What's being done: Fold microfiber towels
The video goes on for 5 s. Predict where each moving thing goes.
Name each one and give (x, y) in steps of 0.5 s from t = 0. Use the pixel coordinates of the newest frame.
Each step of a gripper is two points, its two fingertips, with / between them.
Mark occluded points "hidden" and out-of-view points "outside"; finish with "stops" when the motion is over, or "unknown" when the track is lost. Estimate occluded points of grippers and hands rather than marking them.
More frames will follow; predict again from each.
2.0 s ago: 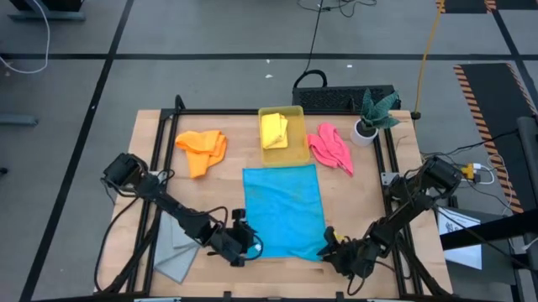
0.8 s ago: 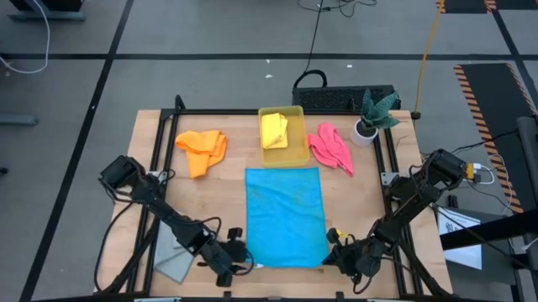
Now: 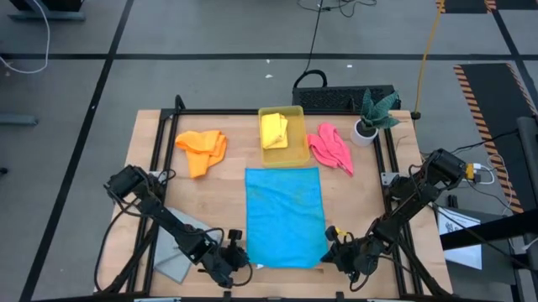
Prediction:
blue microfiber towel: (286, 218) (279, 231) (276, 226) (274, 218) (276, 217) (279, 221) (282, 226) (283, 224) stops
robot's left gripper: (249, 260)/(249, 263) (246, 280)/(246, 281) (241, 248)/(241, 249) (233, 212)/(233, 213) (239, 225)/(239, 225) (248, 243)/(248, 243) (246, 220)/(246, 220) (244, 213)/(244, 213) (245, 206)/(245, 206) (245, 208)/(245, 208) (246, 203)/(246, 203)
robot's right gripper: (321, 261)/(321, 261) (326, 278)/(326, 278) (310, 248)/(309, 248) (299, 196)/(299, 196) (308, 227)/(308, 227) (313, 244)/(313, 244) (307, 209)/(307, 209) (310, 202)/(310, 202) (315, 195)/(315, 195) (313, 198)/(313, 198) (313, 194)/(313, 194)

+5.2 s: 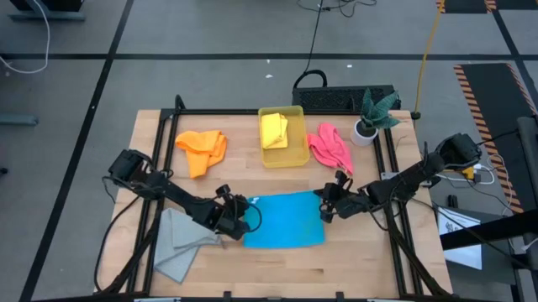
robot's left gripper: (246, 203)/(246, 203) (249, 239)/(249, 239) (246, 201)/(246, 202) (249, 204)/(249, 204) (250, 246)/(250, 247) (244, 209)/(245, 209) (248, 219)/(248, 220) (251, 235)/(251, 235) (246, 203)/(246, 203) (246, 212)/(246, 212) (244, 195)/(244, 195)
robot's right gripper: (313, 192)/(313, 192) (323, 241)/(323, 241) (314, 197)/(314, 197) (315, 192)/(315, 192) (325, 244)/(325, 244) (315, 199)/(315, 199) (313, 209)/(313, 209) (314, 221)/(314, 221) (312, 194)/(312, 194) (312, 194)/(312, 194) (315, 185)/(315, 185)

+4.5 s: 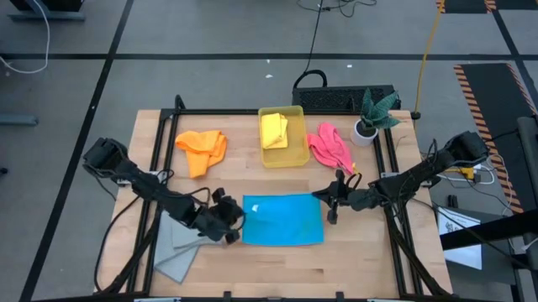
robot's left gripper: (246, 212)/(246, 212) (244, 195)/(244, 195) (247, 195)/(247, 195) (245, 249)/(245, 250) (244, 208)/(244, 208) (249, 213)/(249, 213) (250, 202)/(250, 202) (250, 201)/(250, 202) (246, 194)/(248, 198) (251, 191)/(255, 196) (253, 189)/(256, 193)
robot's right gripper: (312, 194)/(312, 194) (315, 185)/(315, 185) (312, 194)/(312, 194) (332, 246)/(332, 246) (316, 201)/(316, 201) (316, 214)/(316, 214) (316, 190)/(316, 190) (316, 187)/(316, 187) (315, 188)/(316, 186) (311, 199)/(312, 194) (314, 188)/(314, 188)

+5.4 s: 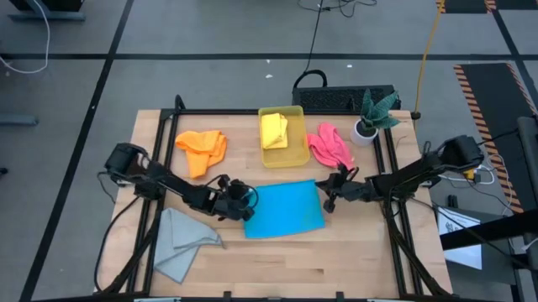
blue microfiber towel: (283, 209) (284, 209) (284, 209) (284, 209) (284, 207) (285, 208) (286, 210) (278, 221) (276, 219) stops
robot's left gripper: (250, 189)/(253, 193) (250, 192)/(253, 197) (246, 207)/(249, 212) (253, 199)/(256, 205) (246, 215)/(248, 220) (262, 213)/(264, 219) (257, 207)/(259, 213) (266, 229)/(268, 235) (255, 206)/(258, 211) (253, 204)/(256, 209) (253, 195)/(256, 201)
robot's right gripper: (314, 184)/(314, 184) (309, 216)/(309, 216) (311, 205)/(311, 205) (314, 217)/(314, 217) (319, 196)/(319, 196) (307, 212)/(307, 212) (302, 224)/(302, 224) (302, 222)/(302, 222) (293, 227)/(293, 227) (293, 241)/(293, 241) (295, 245)/(295, 245)

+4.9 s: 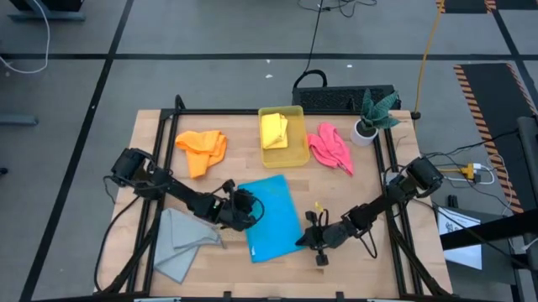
robot's left gripper: (253, 194)/(256, 199) (254, 205)/(257, 211) (255, 231)/(255, 238) (257, 255)/(256, 263) (257, 255)/(256, 262) (258, 256)/(257, 263) (259, 253)/(258, 260) (261, 248)/(260, 255) (261, 257)/(261, 257) (256, 262)/(256, 263) (253, 264)/(252, 267)
robot's right gripper: (296, 244)/(296, 244) (287, 258)/(287, 258) (274, 256)/(273, 251) (278, 251)/(275, 244) (277, 251)/(275, 244) (277, 250)/(275, 243) stops

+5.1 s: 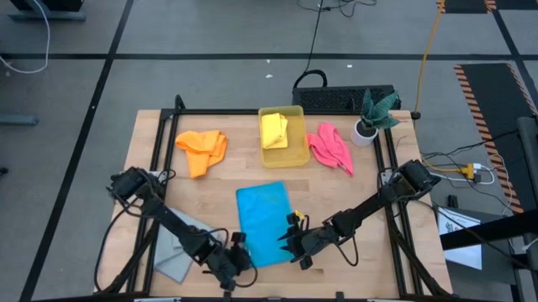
robot's left gripper: (251, 262)/(250, 268) (240, 251)/(239, 260) (250, 238)/(249, 246) (256, 249)/(255, 258) (260, 260)/(256, 267) (257, 253)/(254, 261) (255, 250)/(253, 257) (256, 255)/(252, 262) (257, 253)/(250, 263) (252, 255)/(246, 264) (258, 250)/(252, 260)
robot's right gripper: (280, 247)/(278, 240) (279, 246)/(278, 239) (281, 233)/(281, 226) (289, 237)/(288, 230) (299, 261)/(295, 254) (302, 257)/(298, 250) (304, 254)/(300, 248) (300, 247)/(300, 247) stops

